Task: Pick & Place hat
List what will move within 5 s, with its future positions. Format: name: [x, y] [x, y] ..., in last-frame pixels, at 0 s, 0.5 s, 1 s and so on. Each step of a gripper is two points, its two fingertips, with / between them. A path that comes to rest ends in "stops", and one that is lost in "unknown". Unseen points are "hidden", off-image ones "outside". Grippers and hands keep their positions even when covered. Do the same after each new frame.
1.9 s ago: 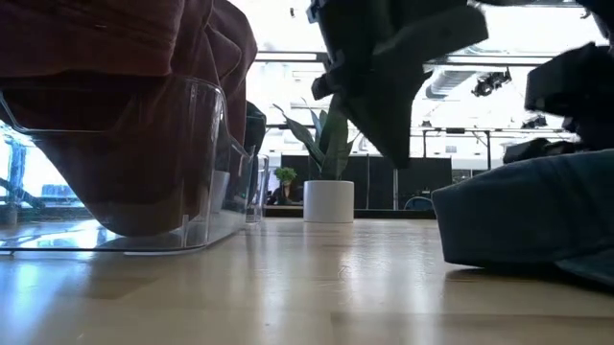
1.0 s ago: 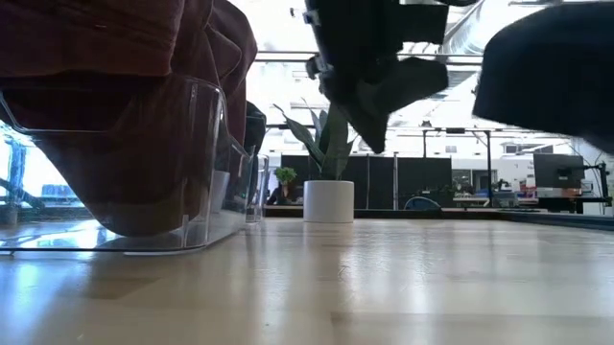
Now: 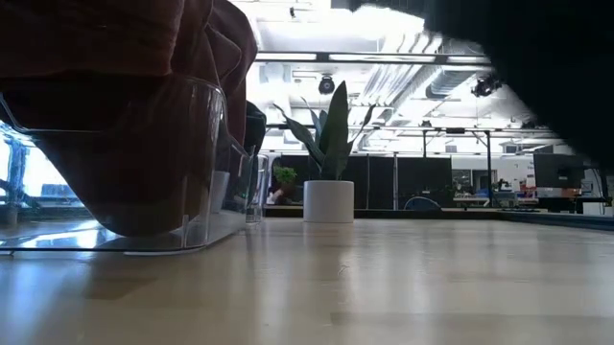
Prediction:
dark blue baseball cap: [571, 34] [542, 149] [566, 134] [576, 107] [581, 77] [587, 47] [591, 43] [595, 34] hidden [595, 5] [594, 55]
robot's left gripper: outside [484, 3]/[484, 3] outside outside outside outside outside outside outside outside outside

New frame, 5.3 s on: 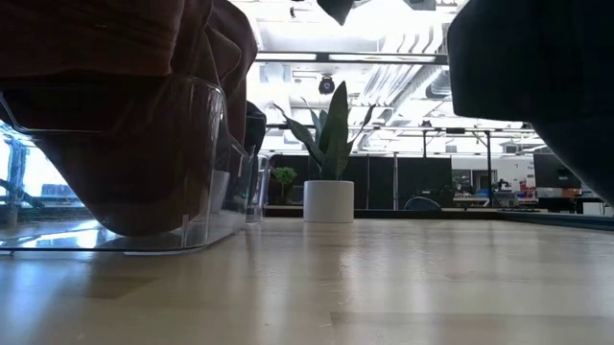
dark blue baseball cap: [585, 72] [590, 48] [597, 19] [575, 43] [578, 64] [599, 22] [595, 72] [610, 5] hidden [612, 5] [607, 16]

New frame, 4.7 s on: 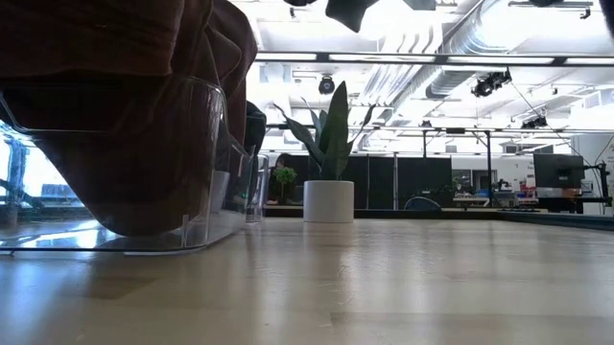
dark blue baseball cap: [612, 5] [604, 24] [602, 48] [605, 44] [599, 64] [588, 91] [584, 64] [590, 42] [543, 61] [438, 54] [351, 68]
robot's right gripper: outside outside outside outside outside outside outside outside outside outside [539, 79]/[506, 90]

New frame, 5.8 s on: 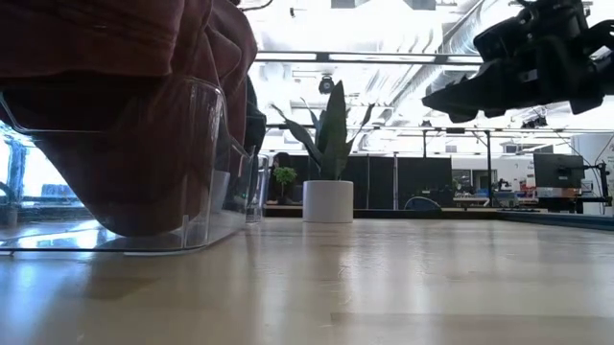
dark blue baseball cap: [213, 91] [229, 116] [225, 114] [230, 119] [230, 122] [230, 125] stops
robot's left gripper: [237, 69]/[237, 69] [239, 94]/[239, 94] [244, 70]/[244, 70] [236, 78]/[236, 78] [204, 94]/[204, 94] [213, 83]/[210, 76] [220, 51]/[213, 35] [219, 72]/[217, 70] [213, 85]/[213, 84] [226, 60]/[226, 60] [213, 53]/[213, 53]
robot's right gripper: [432, 97]/[422, 101] [435, 102]/[424, 108] [436, 105]/[426, 112] [436, 105]/[426, 111] [435, 101]/[425, 108] [435, 101]/[425, 108] [436, 103]/[425, 110] [436, 103]/[425, 110] [435, 104]/[425, 111] [440, 91]/[438, 94] [449, 68]/[449, 68]

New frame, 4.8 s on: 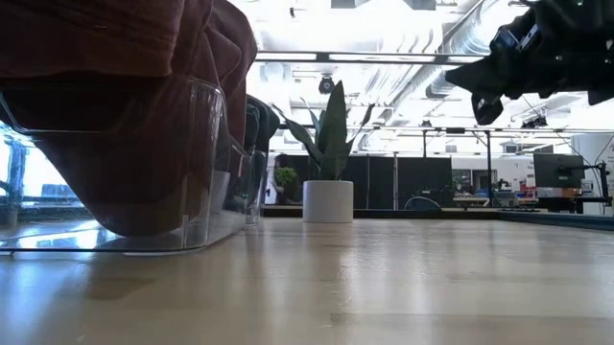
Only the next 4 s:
robot's left gripper: [224, 62]/[224, 62] [192, 41]/[192, 41] [167, 61]/[167, 61] [149, 39]/[149, 39] [144, 56]/[144, 56] [137, 69]/[137, 69] [142, 61]/[142, 61] stops
robot's right gripper: [445, 75]/[445, 76] [455, 55]/[455, 56] [480, 53]/[480, 53] [483, 71]/[483, 71] [490, 78]/[490, 78] [496, 74]/[496, 74] [499, 72]/[499, 72] [483, 80]/[483, 80] [485, 77]/[485, 77]

